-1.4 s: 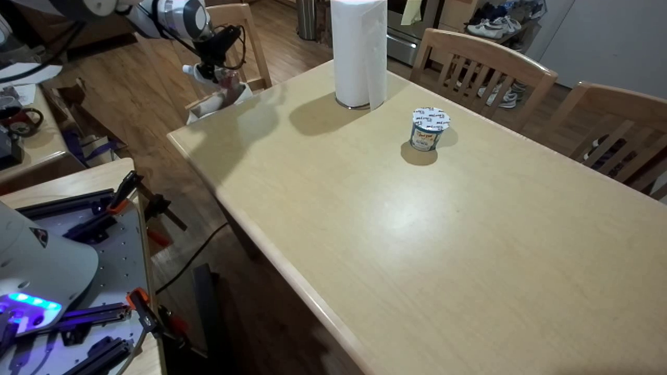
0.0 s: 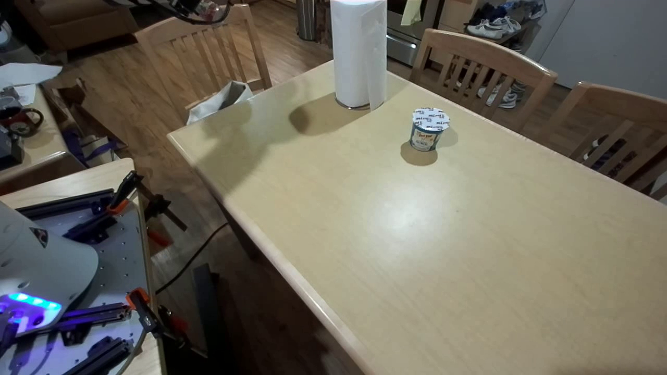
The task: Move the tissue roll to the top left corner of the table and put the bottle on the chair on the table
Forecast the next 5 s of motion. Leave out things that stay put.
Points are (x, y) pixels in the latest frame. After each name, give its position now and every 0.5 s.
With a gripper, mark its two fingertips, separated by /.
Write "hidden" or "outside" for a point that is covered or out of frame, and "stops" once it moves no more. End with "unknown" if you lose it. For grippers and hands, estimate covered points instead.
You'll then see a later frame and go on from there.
gripper: outside/(196, 12) outside/(194, 7) outside outside outside outside outside outside outside outside outside

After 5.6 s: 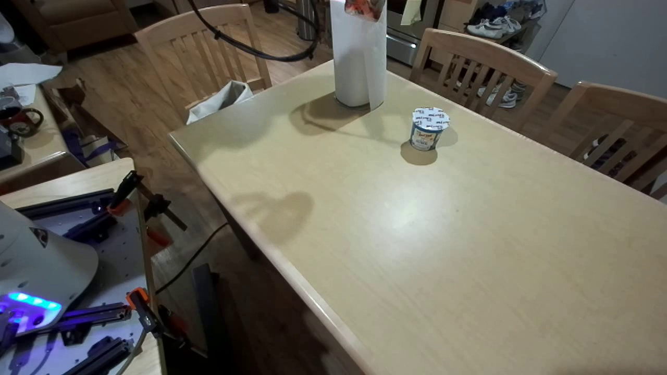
clear plastic bottle: (366, 2) hidden hidden (327, 7) (310, 29) (305, 47) (300, 63) (298, 72) (295, 82) (294, 93) (294, 104)
gripper: outside outside outside outside (312, 42)/(313, 31) (306, 62)/(308, 54) (301, 83)/(303, 75) (295, 110)/(298, 102) (295, 105)/(298, 98) (296, 101)/(299, 92) (293, 126)/(297, 112)

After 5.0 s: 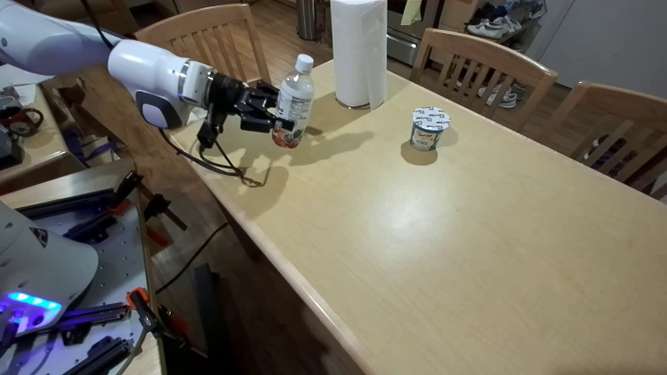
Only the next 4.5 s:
clear plastic bottle: (294, 104) (291, 120) (288, 116) (284, 105) (281, 103) (278, 107) (272, 108) (269, 109) stops
gripper: (293, 126)/(297, 112) (289, 140)/(292, 128) (288, 134)/(291, 123) (287, 123)/(288, 114) (284, 119)/(284, 112) (282, 126)/(282, 114) (273, 135)/(274, 115) (270, 154)/(272, 133) (253, 156)/(255, 134) (233, 160)/(234, 138)

